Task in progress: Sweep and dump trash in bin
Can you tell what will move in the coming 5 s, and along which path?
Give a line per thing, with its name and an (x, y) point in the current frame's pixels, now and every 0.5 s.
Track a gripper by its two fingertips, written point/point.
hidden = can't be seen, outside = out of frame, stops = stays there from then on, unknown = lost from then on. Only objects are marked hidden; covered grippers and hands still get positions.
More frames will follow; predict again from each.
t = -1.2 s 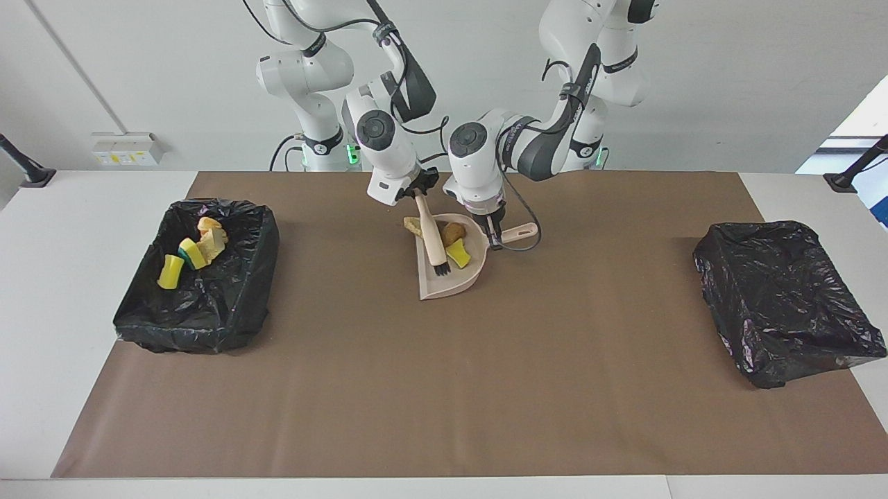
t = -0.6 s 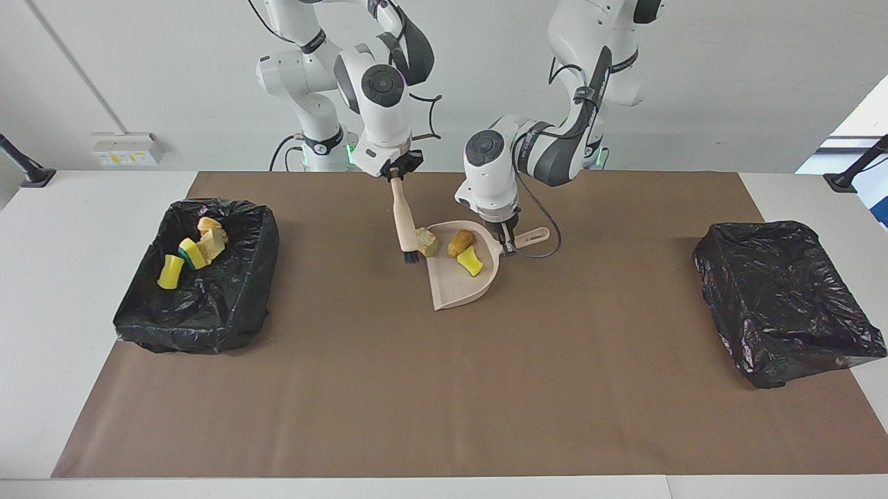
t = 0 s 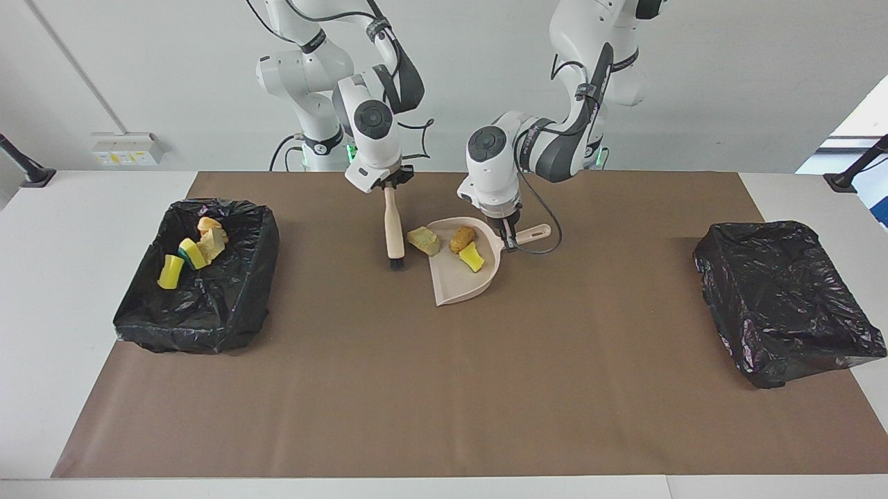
wooden-handled brush: (393, 225) (431, 218) (418, 211) (435, 194) (444, 190) (445, 195) (445, 199) (442, 205) stops
beige dustpan: (469, 258) (470, 254) (477, 258) (540, 260) (633, 262) (742, 262) (812, 262) (838, 263) (851, 255) (856, 234) (842, 238)
pale bread chunk: (423, 241) (452, 245) (459, 252) (518, 253) (609, 255) (717, 254) (783, 255) (799, 263) (770, 278) (759, 283) (759, 283)
orange-brown nugget: (462, 238) (470, 236) (480, 240) (541, 242) (629, 242) (734, 238) (800, 237) (811, 241) (769, 250) (739, 247) (738, 247)
yellow sponge piece: (472, 258) (481, 258) (490, 263) (555, 267) (652, 268) (765, 265) (834, 262) (848, 265) (822, 270) (804, 261) (788, 272)
robot's left gripper: (508, 241)/(511, 251) (508, 237)/(510, 247) (517, 243)/(519, 253) (564, 249)/(567, 260) (681, 240)/(689, 252) (808, 236)/(820, 247) (881, 226)/outside outside outside outside outside
robot's right gripper: (382, 187)/(392, 186) (425, 182)/(434, 180) (409, 175)/(419, 174) (418, 158)/(428, 158) (444, 153)/(454, 154) (440, 161)/(449, 161) (439, 168)/(449, 168) (436, 174)/(445, 174) (437, 177)/(446, 177) (425, 179)/(455, 178) (418, 183)/(452, 183)

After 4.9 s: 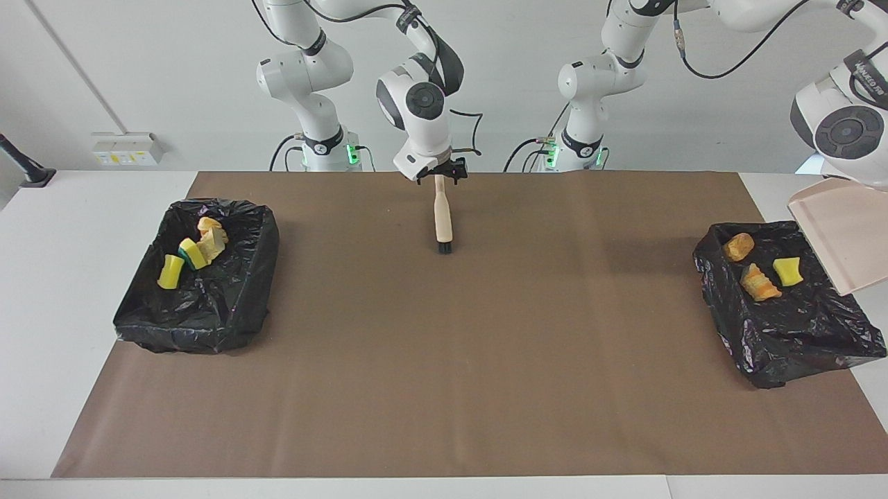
beige dustpan: (856, 234) (775, 256) (665, 288) (565, 314) (504, 322) (465, 333) (451, 339) stops
robot's left gripper: outside (842, 215)/(852, 229) (713, 252)/(725, 262) (588, 268)/(600, 276) (511, 270)/(525, 274) (453, 288)/(466, 289) (448, 292)/(461, 293) (445, 295)/(464, 296) (469, 273)/(510, 272) (581, 203)/(627, 204) (673, 158)/(722, 161)
robot's right gripper: (421, 182)/(455, 182) (385, 192)/(423, 195) (321, 194)/(363, 196) (240, 182)/(287, 185) (200, 153)/(248, 157) stops

